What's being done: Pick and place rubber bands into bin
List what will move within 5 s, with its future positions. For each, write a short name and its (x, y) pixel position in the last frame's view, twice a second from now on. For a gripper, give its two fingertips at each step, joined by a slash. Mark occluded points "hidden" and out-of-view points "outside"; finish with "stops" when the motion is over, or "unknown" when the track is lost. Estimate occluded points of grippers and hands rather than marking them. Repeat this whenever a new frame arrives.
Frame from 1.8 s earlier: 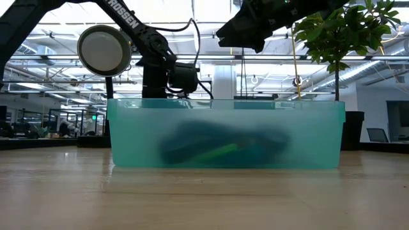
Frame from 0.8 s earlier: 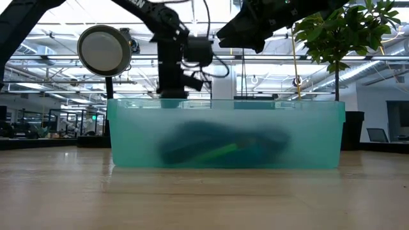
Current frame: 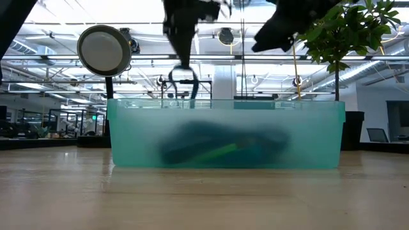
blue rubber band: (184, 98) (199, 63) (204, 78) (199, 112) (194, 123) stops
robot's left gripper: (185, 68)/(185, 68) (209, 1)/(209, 1) (208, 44)/(208, 44) (211, 104)/(212, 104) (202, 121)/(204, 120) (201, 122)/(204, 120) (215, 94)/(221, 86) (193, 58)/(195, 52) (180, 67)/(184, 66) (176, 111)/(172, 111) (182, 121)/(180, 122)
robot's right gripper: (256, 40)/(254, 49) (271, 39)/(267, 49) (277, 36)/(271, 47) (277, 36)/(271, 47) (277, 36)/(271, 47) (277, 37)/(271, 47) (277, 37)/(271, 47) (276, 37)/(271, 48) (265, 47)/(265, 52) (260, 52)/(262, 56) (256, 52)/(259, 56)

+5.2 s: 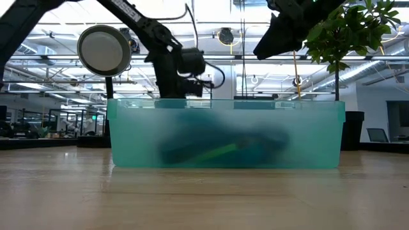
tan rubber band: hidden hidden hidden hidden hidden hidden (185, 53) (188, 21) (197, 29) (204, 47) (199, 74)
robot's left gripper: (183, 133)/(180, 135) (175, 145)/(173, 147) (172, 152)/(169, 154) (172, 153)/(172, 154) (173, 149)/(173, 149) (176, 118)/(176, 118) (185, 42)/(185, 42) outside outside (215, 5)/(215, 5) (194, 56)/(194, 56)
robot's right gripper: (256, 52)/(259, 56) (257, 64)/(261, 68) (253, 59)/(257, 64) (253, 59)/(257, 63) (254, 60)/(257, 64) (255, 62)/(259, 66) (256, 60)/(258, 65) (273, 28)/(269, 39) outside/(313, 13) (348, 5)/(329, 22) (350, 9)/(330, 26)

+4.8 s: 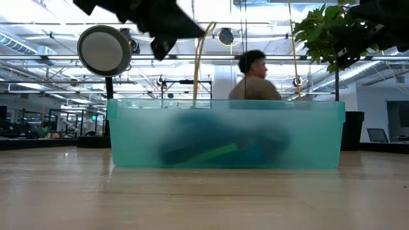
tan rubber band: (201, 63) (196, 89) hidden hidden hidden hidden hidden hidden hidden hidden hidden
translucent teal bin: (226, 134) (226, 134) (221, 134) stops
robot's left gripper: (205, 32)/(205, 32) (197, 87)/(197, 87) (193, 122)/(194, 121) (195, 119)/(196, 115) (194, 81)/(197, 67) (161, 55)/(162, 43) (127, 58)/(127, 45) (112, 66)/(111, 54) (104, 84)/(105, 73) (105, 82)/(106, 74) (107, 77)/(104, 65)
robot's right gripper: (350, 9)/(331, 26) (349, 8)/(330, 25) (349, 6)/(330, 24) (349, 6)/(330, 24) (337, 15)/(322, 31) (324, 22)/(314, 35) (322, 31)/(314, 41) (320, 34)/(314, 44) (320, 34)/(313, 45) (316, 38)/(312, 47) (311, 46)/(310, 53)

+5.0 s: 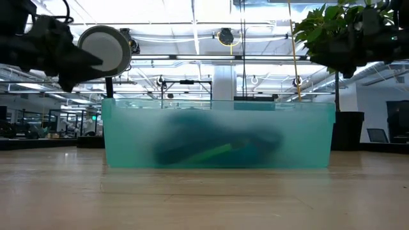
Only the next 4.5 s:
robot's right gripper: (311, 46)/(310, 53) (311, 46)/(309, 54) (308, 50)/(306, 58) (307, 72)/(306, 79) stops

